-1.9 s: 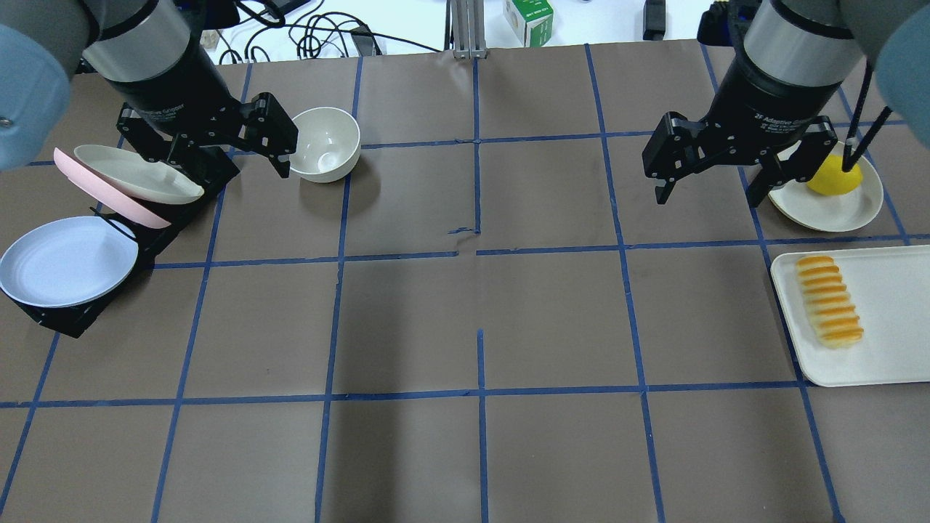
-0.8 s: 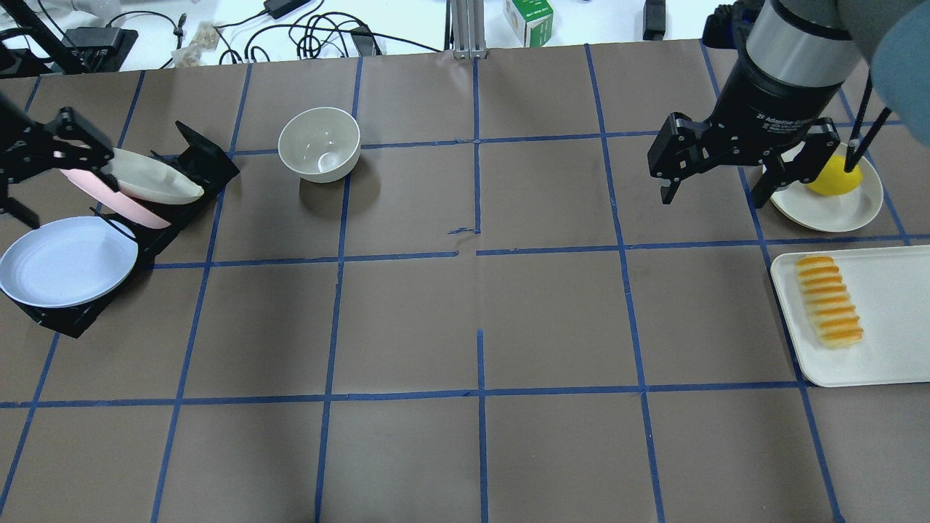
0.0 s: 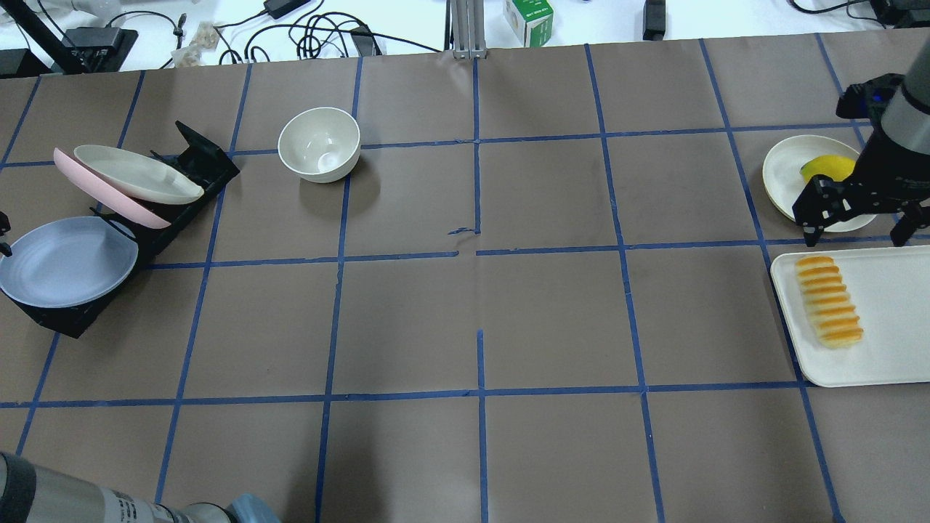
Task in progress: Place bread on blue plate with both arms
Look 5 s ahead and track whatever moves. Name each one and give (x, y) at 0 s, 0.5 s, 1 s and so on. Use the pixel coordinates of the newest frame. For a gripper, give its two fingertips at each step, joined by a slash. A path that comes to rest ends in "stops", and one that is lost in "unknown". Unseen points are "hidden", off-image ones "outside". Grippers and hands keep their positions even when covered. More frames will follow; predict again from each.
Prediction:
blue plate: (68, 261) (68, 261) (68, 261) (66, 263) (62, 265) (58, 267) (19, 258) (59, 242) (240, 218) (378, 240) (455, 259)
ridged golden bread: (830, 301) (830, 301) (830, 301) (833, 299) (838, 296) (844, 293) (847, 265) (808, 236) (745, 223) (692, 225) (633, 224)
robot's left gripper: outside/(5, 252) outside/(19, 261) outside/(30, 273) outside/(19, 288) (3, 292)/(5, 291) outside outside outside (166, 217)/(166, 217) (338, 236)/(338, 236) (406, 268)/(406, 268)
robot's right gripper: (808, 240)/(888, 240) (812, 255)/(881, 256) (811, 278)/(872, 281) (800, 287)/(856, 290) (801, 295)/(841, 297) (828, 289)/(838, 289) (835, 255)/(845, 256) (793, 223)/(801, 224) (733, 212)/(740, 212) (684, 214)/(692, 214) (625, 207)/(632, 207)

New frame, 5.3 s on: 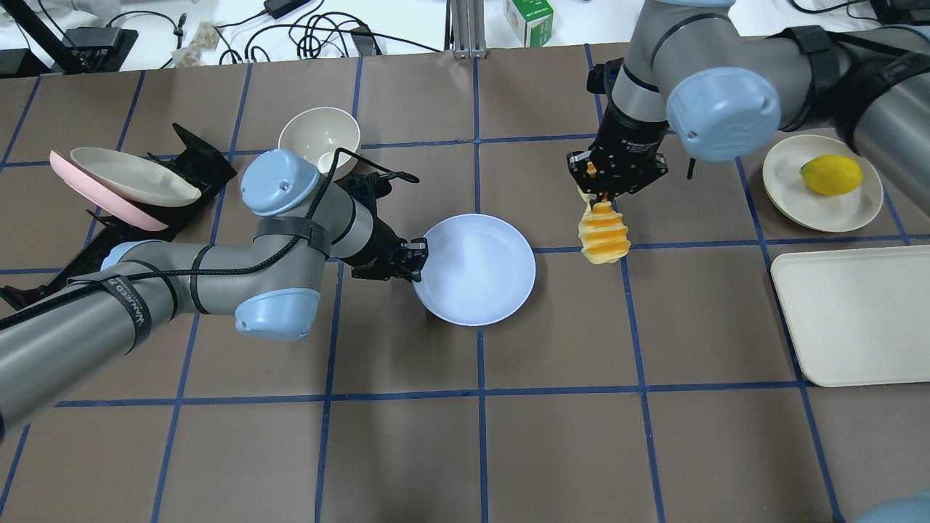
ridged golden bread: (602, 222) (545, 238) (505, 262) (478, 283) (470, 296) (466, 293) (461, 284) stops
robot's left gripper: (417, 277)/(417, 277) (401, 257)/(428, 249) (319, 194)/(374, 185) (223, 157)/(291, 155) (196, 148)/(270, 148) (198, 152)/(272, 151) (193, 146)/(267, 145) stops
robot's right gripper: (594, 208)/(601, 208) (538, 224)/(544, 224) (500, 244)/(507, 244) (477, 266)/(483, 267) (469, 280)/(475, 281) (453, 275)/(486, 279) (447, 262)/(499, 269) (484, 237)/(540, 246) (591, 185)/(654, 196) (648, 172)/(720, 182) (661, 183)/(741, 193)

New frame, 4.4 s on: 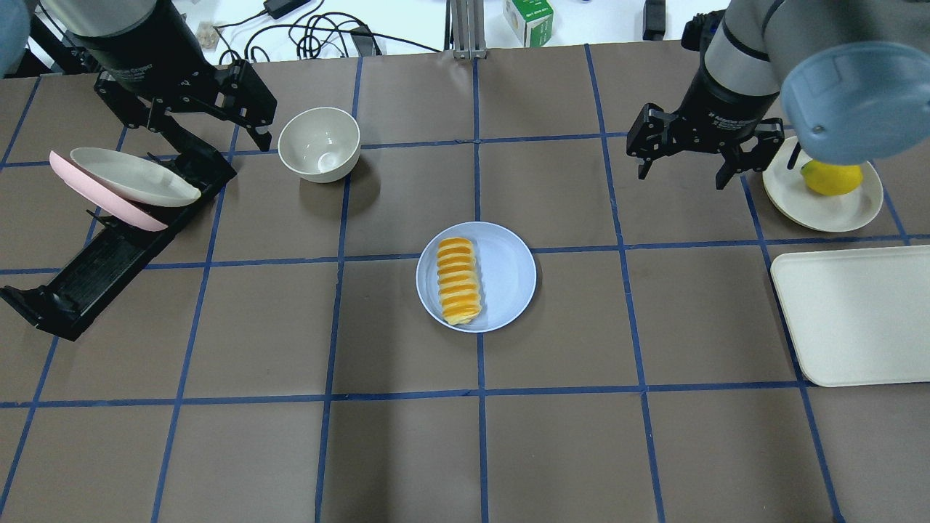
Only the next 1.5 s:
robot's right gripper: (644, 174)/(715, 184) (661, 183)/(740, 193) stops

